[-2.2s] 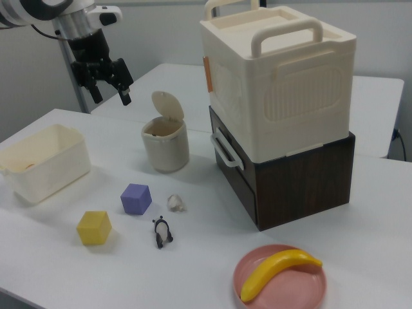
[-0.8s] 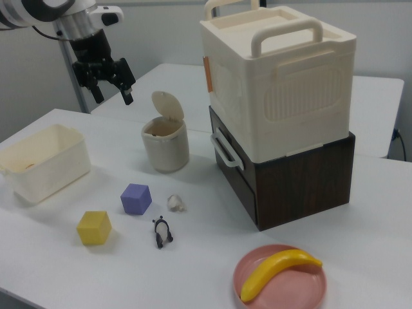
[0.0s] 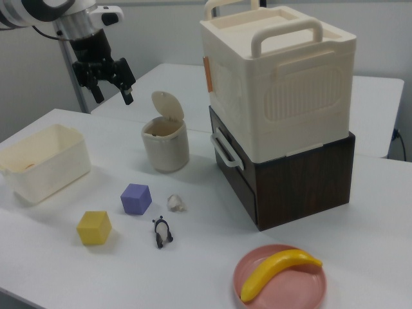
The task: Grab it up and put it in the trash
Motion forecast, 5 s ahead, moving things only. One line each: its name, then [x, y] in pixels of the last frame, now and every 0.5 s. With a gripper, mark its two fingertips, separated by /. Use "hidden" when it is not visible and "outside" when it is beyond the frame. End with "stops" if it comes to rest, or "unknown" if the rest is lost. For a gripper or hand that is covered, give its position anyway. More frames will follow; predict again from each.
gripper: [129, 103]/[103, 102] [130, 102]/[104, 101] [130, 100]/[103, 99] [130, 102]/[104, 101] [148, 114]/[122, 113] [168, 123]/[143, 123] [173, 147]/[147, 147] [170, 160]/[145, 160] [175, 174]/[150, 175] [186, 186]/[161, 188] [189, 192]/[163, 194]

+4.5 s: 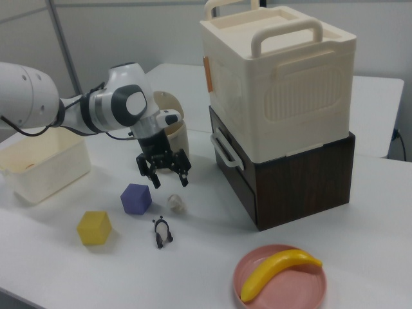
gripper: [185, 185]/[160, 187] [189, 192]/[163, 194] [190, 194]/[164, 199] [195, 203]/[167, 213] [191, 197]/[163, 208] [189, 194]/[163, 205] [189, 200]/[173, 207] [190, 197]/[170, 207] [184, 190]/[159, 202] [182, 192]/[164, 202] [182, 197]/[176, 200]

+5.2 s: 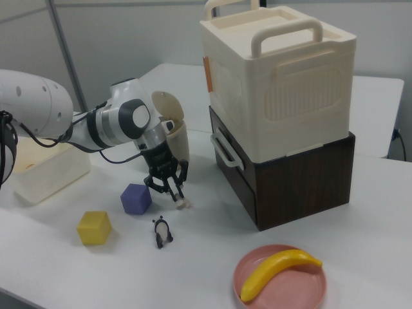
gripper: [182, 197]/[176, 200] [179, 198]/[179, 198] [184, 194]/[175, 199] [191, 182]/[165, 196] [193, 190]/[167, 204] [195, 193]/[169, 207] [190, 189]/[163, 197] [188, 202]/[164, 202] [197, 196]/[174, 193] [195, 196]/[175, 194] [190, 197]/[179, 196]

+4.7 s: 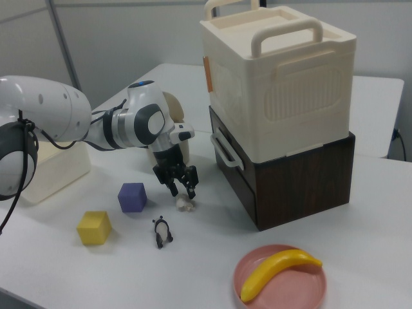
crumpled white paper ball: [185, 203] [178, 207] [173, 211] stops
gripper: [193, 197]/[177, 195] [188, 197]/[179, 196] [185, 196]/[183, 196] [180, 187]/[162, 184] [174, 180]/[153, 178] [184, 181]/[163, 177] [183, 189]/[163, 185] [175, 205]/[155, 201] [177, 203]/[155, 201] [178, 206]/[156, 203] [180, 210]/[158, 207]

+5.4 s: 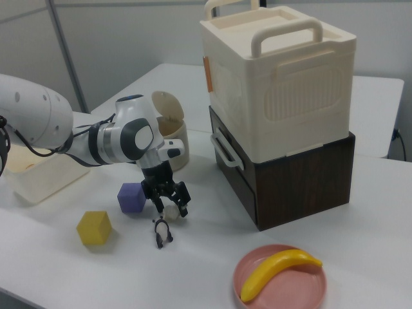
crumpled white paper ball: [171, 212] [169, 209] [167, 206] [168, 203] [165, 193] [154, 162] [142, 130] [135, 116] [134, 114] [140, 111] [152, 113]
gripper: [185, 215]/[163, 211] [182, 216]/[169, 214] [176, 215]/[175, 215] [176, 215]/[175, 215] [178, 207]/[177, 207] [183, 176]/[182, 176] [167, 141]/[166, 141] [144, 124]/[143, 124] [145, 125]/[144, 124] [151, 119]/[149, 119] [157, 115]/[156, 115]

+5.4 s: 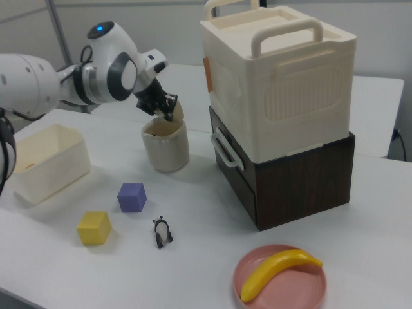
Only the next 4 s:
crumpled white paper ball: [162, 114] [164, 113] [166, 111] [163, 106] [160, 102] [157, 102] hidden hidden hidden
gripper: [171, 119]/[170, 119] [177, 117]/[176, 117] [174, 114]/[173, 114] [169, 107]/[168, 107] [168, 106]/[167, 106] [164, 105]/[163, 105] [159, 106]/[157, 106] [161, 106]/[152, 107] [163, 106]/[150, 107]

